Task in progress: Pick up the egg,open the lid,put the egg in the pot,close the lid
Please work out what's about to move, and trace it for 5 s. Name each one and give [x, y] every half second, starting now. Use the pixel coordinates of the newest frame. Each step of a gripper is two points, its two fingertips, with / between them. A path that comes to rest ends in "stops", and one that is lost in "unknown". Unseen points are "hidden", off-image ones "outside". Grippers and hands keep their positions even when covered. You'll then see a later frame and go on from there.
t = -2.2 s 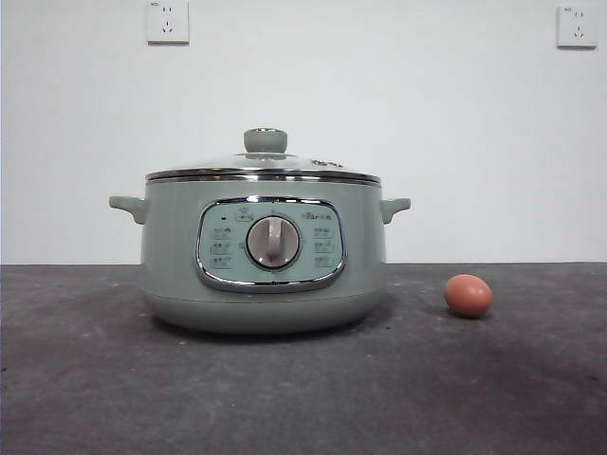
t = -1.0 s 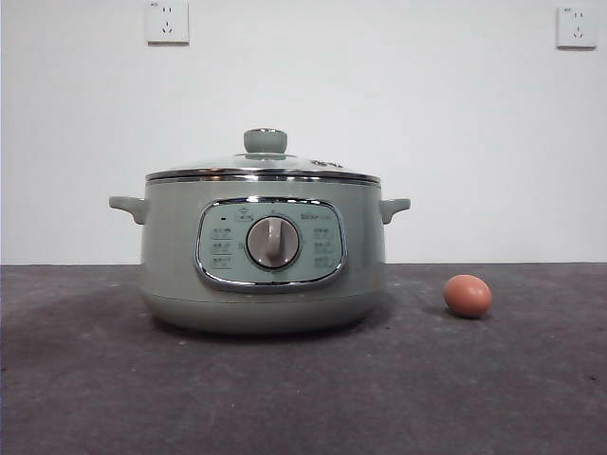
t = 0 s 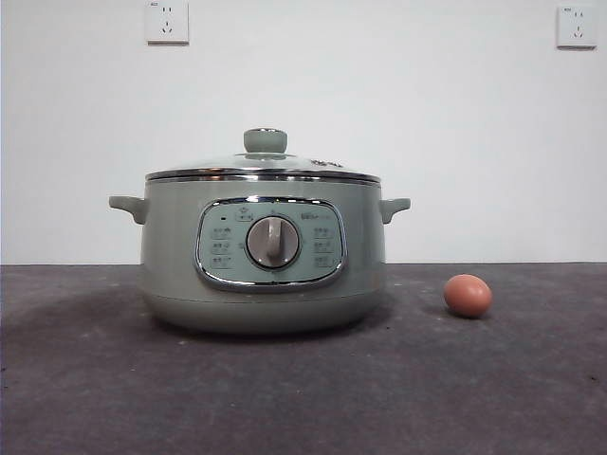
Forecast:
glass pot lid: [264, 163] [264, 163] [264, 163] [264, 163] [260, 149] [239, 60] hidden hidden hidden hidden hidden
brown egg: [468, 296] [468, 296] [468, 296] [468, 296] [468, 296] [468, 296] [468, 296] [468, 296] [472, 296] [478, 293] [457, 229]
left gripper: outside outside [237, 132]/[293, 114] [244, 155]/[296, 149] [243, 136]/[283, 134] [219, 42]/[265, 39] outside outside outside outside outside
right gripper: outside outside outside outside outside [529, 45]/[605, 94] [463, 185]/[539, 211] [435, 270]/[510, 281] [445, 291]/[500, 297] [457, 291]/[500, 295] [438, 226]/[480, 230]

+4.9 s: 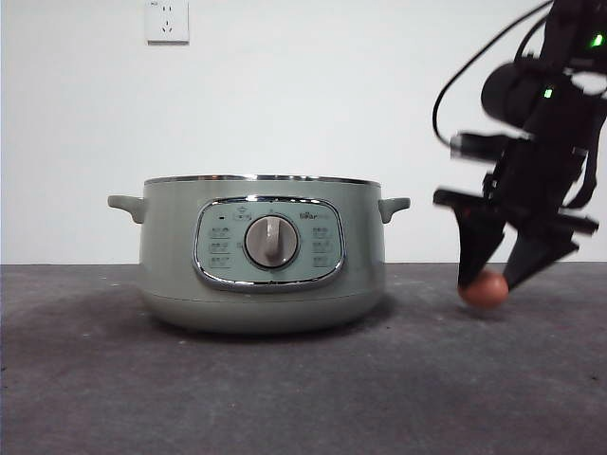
glass pot lid: hidden hidden hidden hidden hidden [54, 0] [168, 23] [245, 116] [263, 155] [269, 160] [264, 161]
brown egg: [483, 288] [393, 86] [253, 168] hidden hidden hidden hidden hidden hidden hidden hidden
left gripper: outside outside outside outside outside outside outside [225, 97]/[270, 89] [246, 138]/[287, 135] [252, 147]/[294, 144] [247, 150]/[288, 147]
right gripper: [462, 286]/[506, 289] [376, 80]/[414, 87] [236, 165]/[274, 172] [241, 241]/[288, 244] [239, 180]/[290, 184] outside outside outside outside outside outside

